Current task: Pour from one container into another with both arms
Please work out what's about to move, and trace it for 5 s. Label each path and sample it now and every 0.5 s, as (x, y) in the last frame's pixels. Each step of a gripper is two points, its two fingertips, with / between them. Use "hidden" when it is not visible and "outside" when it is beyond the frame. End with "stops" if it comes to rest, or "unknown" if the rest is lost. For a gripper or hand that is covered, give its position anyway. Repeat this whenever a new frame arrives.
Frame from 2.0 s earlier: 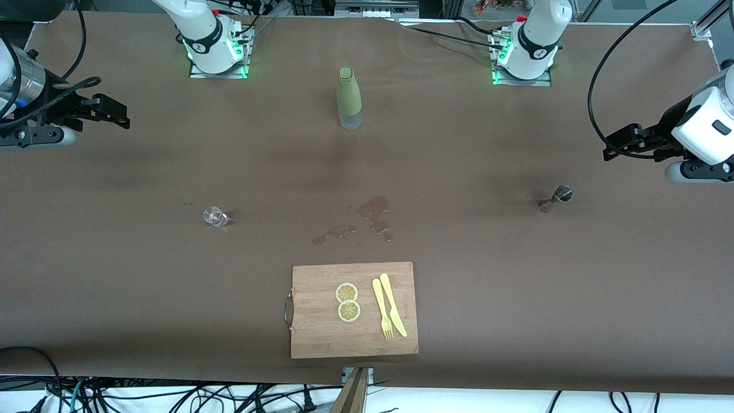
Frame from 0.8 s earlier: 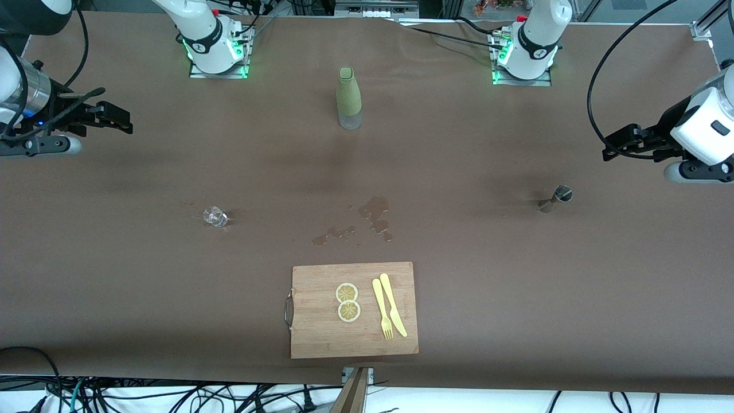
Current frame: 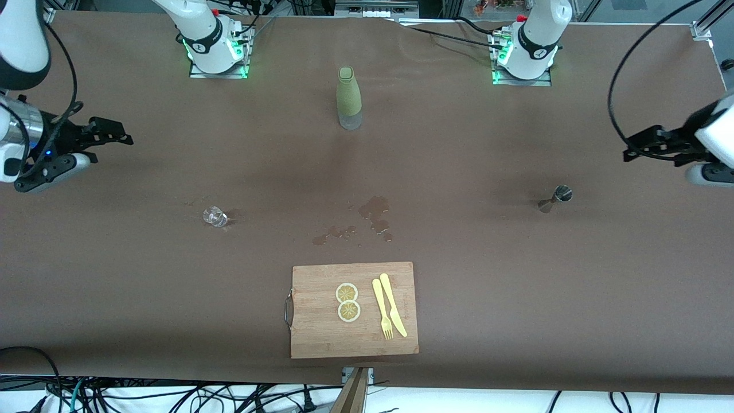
small clear glass: (216, 217) (216, 217) (216, 217) (216, 217) (216, 217) (216, 217) (216, 217) (217, 216) (222, 216) (245, 215) (272, 215)
robot's left gripper: (627, 157)/(673, 161) (671, 162)/(711, 172) (672, 159)/(687, 185) (631, 158)/(633, 191) (590, 172)/(595, 202) (570, 181)/(576, 209) (552, 185)/(556, 213) (549, 188)/(553, 216) (548, 189)/(551, 214) (545, 197)/(546, 204) (542, 199)/(543, 206)
robot's right gripper: (96, 159)/(129, 142) (118, 184)/(135, 157) (146, 202)/(150, 170) (180, 221)/(180, 190) (209, 226)/(209, 197) (222, 230)/(222, 201) (231, 230)/(231, 206) (233, 220)/(234, 216) (240, 219)/(240, 215) (265, 213)/(264, 209) (290, 211)/(289, 206)

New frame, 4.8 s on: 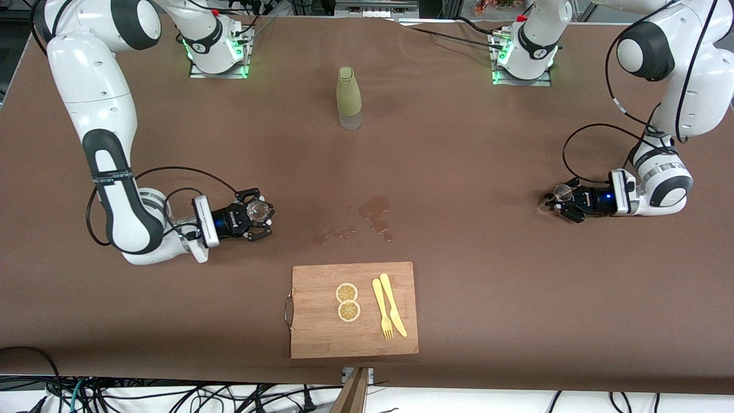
small clear glass: (259, 212) (294, 221) (330, 225) (367, 222) (376, 220) (385, 218) (390, 216) stops
metal jigger: (556, 198) (532, 208) (477, 221) (424, 223) (414, 222) (403, 222) stops
robot's left gripper: (545, 198)/(546, 204) (525, 207)/(525, 214) (465, 222)/(465, 229) (413, 220)/(413, 227) (398, 218)/(397, 225) (393, 217)/(392, 224) stops
robot's right gripper: (280, 208)/(278, 204) (314, 219)/(313, 215) (351, 228)/(350, 223) (387, 228)/(387, 223) (397, 229)/(398, 224) (397, 228)/(398, 224) stops

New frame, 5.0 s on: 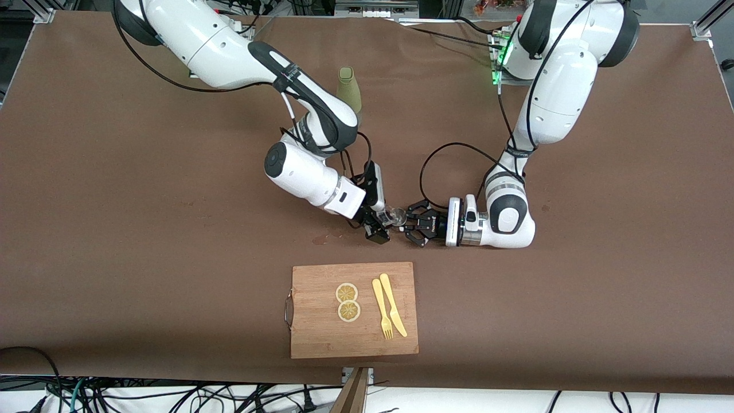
small clear glass: (392, 217) (386, 220) (347, 226) (284, 232) (228, 228) (202, 218) (200, 212) stops
metal jigger: (398, 221) (402, 225) (437, 229) (488, 224) (531, 208) (547, 192) stops
robot's left gripper: (391, 217)/(390, 224) (395, 221)/(395, 228) (424, 230)/(423, 237) (482, 223)/(481, 230) (525, 206)/(525, 213) (538, 190)/(537, 197) (539, 187)/(537, 193) (549, 184)/(545, 207) (582, 189)/(576, 218) (600, 186)/(601, 208) (589, 186)/(604, 197)
robot's right gripper: (393, 230)/(392, 226) (392, 232)/(392, 228) (364, 232)/(364, 227) (301, 237)/(300, 232) (246, 229)/(245, 224) (223, 219)/(223, 215) (218, 218)/(219, 214) (209, 226)/(213, 205) (196, 227)/(203, 199) (147, 228)/(157, 198) (116, 216)/(129, 186)

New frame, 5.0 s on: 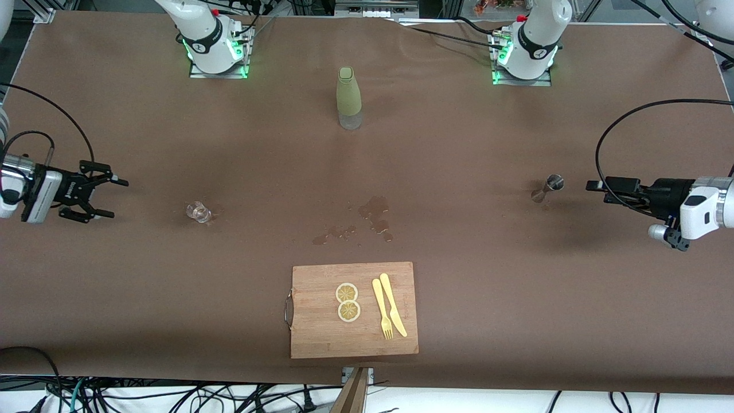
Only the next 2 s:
robot's left gripper: (588, 185)/(604, 196) (597, 169)/(629, 184) (630, 162)/(671, 179) (620, 157)/(665, 163) (618, 157)/(663, 161)
robot's right gripper: (113, 214)/(126, 185) (76, 188)/(102, 170) (53, 151)/(92, 141) (36, 127)/(82, 126) (37, 154)/(81, 153)

